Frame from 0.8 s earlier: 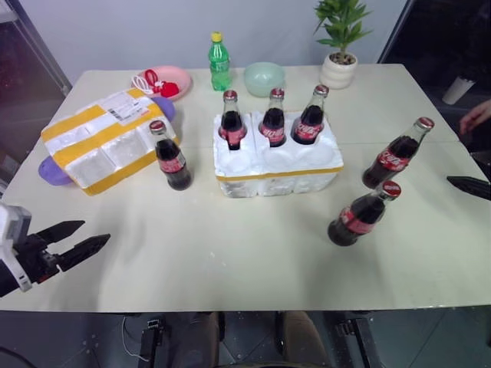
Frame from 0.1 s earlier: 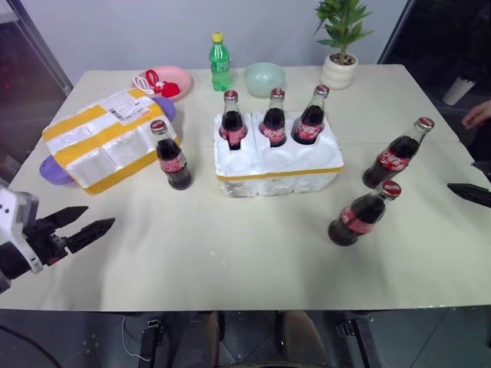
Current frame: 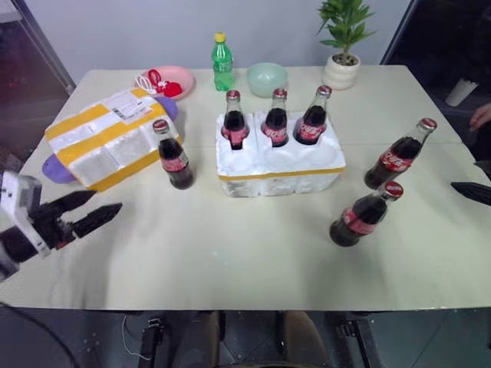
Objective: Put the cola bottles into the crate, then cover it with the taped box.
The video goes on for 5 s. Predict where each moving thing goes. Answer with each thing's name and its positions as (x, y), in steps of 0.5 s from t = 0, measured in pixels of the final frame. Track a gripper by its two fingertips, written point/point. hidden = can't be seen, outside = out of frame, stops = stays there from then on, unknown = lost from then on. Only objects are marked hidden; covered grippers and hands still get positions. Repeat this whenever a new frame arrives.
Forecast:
glass cola bottle: (172, 158) (172, 158) (190, 142) (209, 126) (226, 123) (236, 149) stops
glass cola bottle: (361, 215) (361, 215) (361, 215) (361, 215) (361, 215) (361, 215) (361, 215) (361, 215) (371, 186) (302, 117) (279, 144)
left gripper: (97, 191)/(123, 204) (150, 155)/(170, 170) (181, 141)/(197, 155) (212, 127)/(224, 140) (238, 122)/(245, 135) (236, 139)/(251, 165) (218, 176)/(210, 214) (245, 183)/(249, 218) (239, 175)/(245, 207) (220, 155)/(235, 184) (220, 157)/(235, 186)
right gripper: (450, 184)/(473, 163) (444, 178)/(446, 138) (431, 179)/(435, 140) (418, 181)/(425, 142) (407, 183)/(416, 146) (393, 189)/(414, 156) (380, 241)/(404, 218) (344, 225)/(370, 209) (337, 193)/(357, 182) (277, 130)/(299, 118) (262, 155)/(286, 136)

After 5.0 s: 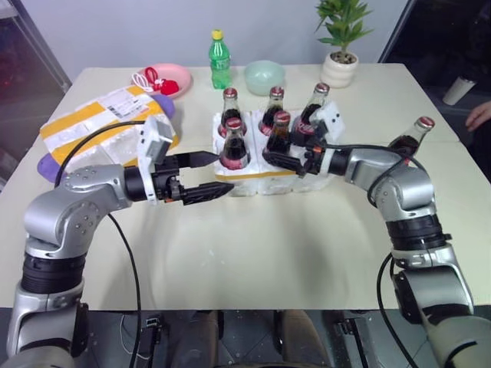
glass cola bottle: (396, 156) (396, 156) (396, 156) (369, 152) (342, 149) (320, 146) stops
white foam box with yellow tape: (110, 140) (110, 140) (110, 140) (110, 140) (110, 140) (110, 140) (110, 140) (110, 137) (109, 108) (132, 29) (250, 52)
left gripper: (220, 157)/(235, 186) (237, 163)/(249, 198) (252, 166)/(259, 203) (248, 165)/(256, 202) (244, 164)/(253, 200) (226, 160)/(239, 195) (110, 156)/(125, 181) (57, 156)/(65, 169) (64, 136)/(68, 145) (83, 74)/(87, 81) (176, 84)/(179, 93)
right gripper: (262, 155)/(286, 136) (370, 182)/(401, 177) (375, 158)/(396, 153) (346, 153)/(367, 144) (316, 148)/(338, 136) (302, 136)/(325, 121) (353, 136)/(372, 114) (382, 149)/(395, 121) (394, 157)/(409, 129) (404, 161)/(423, 135) (399, 161)/(418, 138)

